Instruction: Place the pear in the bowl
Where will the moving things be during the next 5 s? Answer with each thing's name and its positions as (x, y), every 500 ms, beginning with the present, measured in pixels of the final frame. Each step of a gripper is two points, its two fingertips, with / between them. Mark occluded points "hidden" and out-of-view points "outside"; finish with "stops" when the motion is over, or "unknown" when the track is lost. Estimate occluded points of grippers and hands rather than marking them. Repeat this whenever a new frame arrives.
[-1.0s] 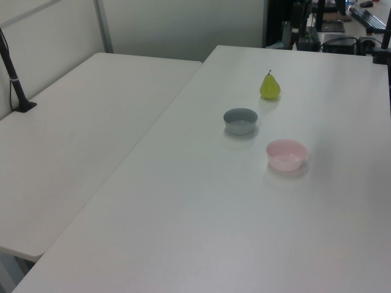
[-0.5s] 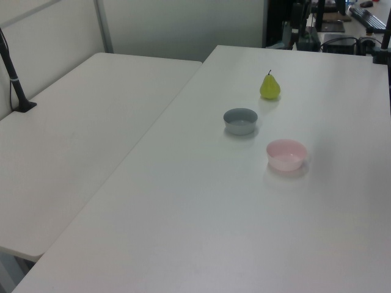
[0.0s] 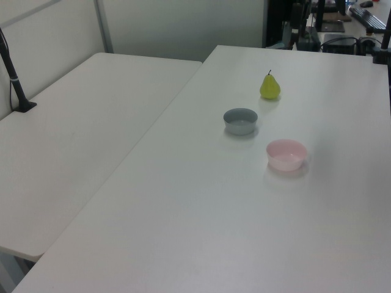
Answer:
green pear: (270, 87) (270, 87) (270, 87) (270, 87) (270, 87) (270, 87) (270, 87) (270, 87) (270, 87) (272, 85) (278, 79)
gripper: (301, 33)/(294, 42) (303, 33)/(298, 42) (306, 30)/(308, 39) (302, 31)/(303, 43) (284, 52)/(283, 65) (277, 65)/(273, 78) (273, 72)/(268, 85) (270, 78)/(267, 88) (269, 79)/(266, 86) (270, 77)/(267, 84) (275, 70)/(272, 76)

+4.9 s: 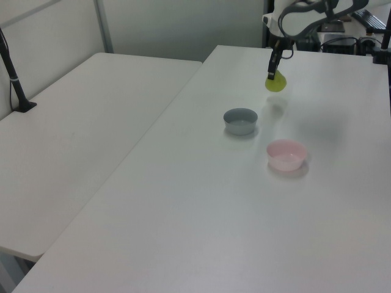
green pear: (276, 80) (286, 75) (296, 78) (291, 112) (285, 136) (284, 144) (283, 151) stops
gripper: (273, 72)/(270, 79) (278, 61)/(277, 67) (292, 68)/(292, 74) (285, 104)/(285, 111) (280, 126)/(279, 133) (277, 137)/(276, 145) (277, 141)/(277, 148) (277, 133)/(275, 147) (279, 107)/(274, 121) (289, 58)/(281, 68) (295, 35)/(288, 44)

